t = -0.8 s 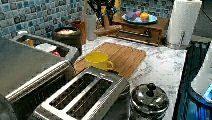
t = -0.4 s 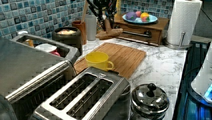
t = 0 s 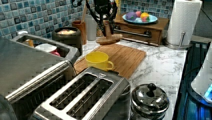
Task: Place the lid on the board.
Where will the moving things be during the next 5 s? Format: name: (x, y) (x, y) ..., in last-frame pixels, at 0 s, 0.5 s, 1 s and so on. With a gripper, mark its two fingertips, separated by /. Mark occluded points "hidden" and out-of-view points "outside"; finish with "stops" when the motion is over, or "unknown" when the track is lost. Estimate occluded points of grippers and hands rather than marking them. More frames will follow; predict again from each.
round wooden lid with handle: (109, 36) (119, 36) (124, 36) (123, 39) (121, 42) (119, 45) stops
black robot gripper: (105, 36)/(112, 34) (115, 36)/(122, 34) (121, 36)/(128, 35) (119, 38)/(127, 37) (115, 40)/(126, 39) (112, 43)/(125, 42) (113, 43)/(127, 42) (114, 45)/(129, 42) (113, 47)/(129, 45) stops

